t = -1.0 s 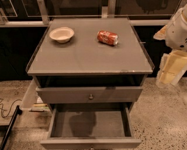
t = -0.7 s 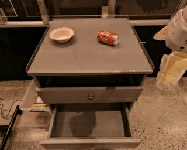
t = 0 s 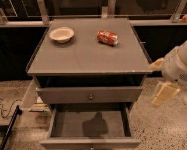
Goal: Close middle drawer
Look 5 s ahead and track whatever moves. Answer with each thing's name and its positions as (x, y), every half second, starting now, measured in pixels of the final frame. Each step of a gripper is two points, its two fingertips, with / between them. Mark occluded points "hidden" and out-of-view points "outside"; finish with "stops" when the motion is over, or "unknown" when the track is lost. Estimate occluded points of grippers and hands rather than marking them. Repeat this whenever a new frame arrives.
robot gripper: (149, 68)/(154, 105) (144, 88)/(147, 110) (140, 109)/(140, 115) (136, 114)/(137, 119) (125, 128)/(126, 131) (122, 133)/(123, 136) (124, 134)/(124, 137) (123, 136)/(124, 139) (121, 142)/(122, 146) (115, 146)/(116, 149) (112, 149)/(113, 149)

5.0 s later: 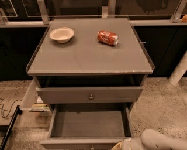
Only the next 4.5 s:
gray drawer with metal knob: (91, 127) (91, 127) (91, 127) (91, 125) (91, 122) (91, 117) (91, 113) (91, 111) (91, 108) (91, 108)
robot gripper: (112, 149)/(113, 149) (112, 149)/(113, 149) (112, 149)/(114, 149) (112, 144)/(114, 149) (112, 141)/(114, 147) (112, 139)/(113, 143) (112, 136)/(113, 140) (114, 126)/(115, 129) (115, 123)/(115, 126) (114, 124)/(115, 126)

